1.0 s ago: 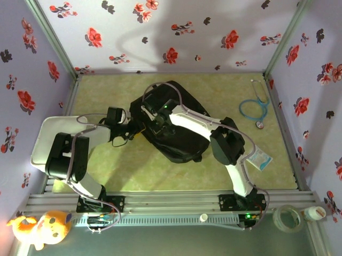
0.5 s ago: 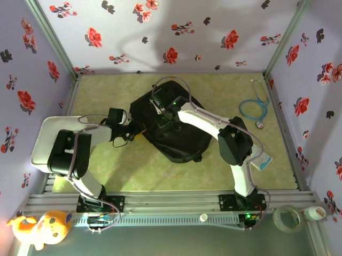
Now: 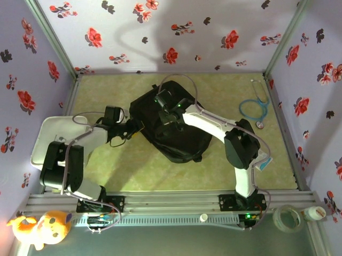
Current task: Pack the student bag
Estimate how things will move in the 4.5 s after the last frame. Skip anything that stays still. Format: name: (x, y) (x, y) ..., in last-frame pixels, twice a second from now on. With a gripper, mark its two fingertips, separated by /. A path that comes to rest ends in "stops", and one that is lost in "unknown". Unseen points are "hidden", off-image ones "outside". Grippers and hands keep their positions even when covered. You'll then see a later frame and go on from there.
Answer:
black backpack: (172, 122) (172, 122) (172, 122) (176, 115) (178, 112) (178, 110) stops
robot's left gripper: (138, 131)/(143, 127) (153, 128)/(156, 125) (154, 127)/(154, 127) (155, 119)/(155, 119) (147, 96)/(158, 92) (106, 113)/(125, 109) (91, 125)/(111, 123) (97, 124)/(115, 124) (97, 116)/(115, 116) (97, 118)/(115, 118)
robot's right gripper: (169, 114)/(169, 114) (172, 114)/(172, 114) (190, 104)/(190, 104) (199, 97)/(203, 97) (213, 91)/(233, 97) (243, 114)/(263, 122) (244, 122)/(263, 130) (236, 117)/(254, 122) stops

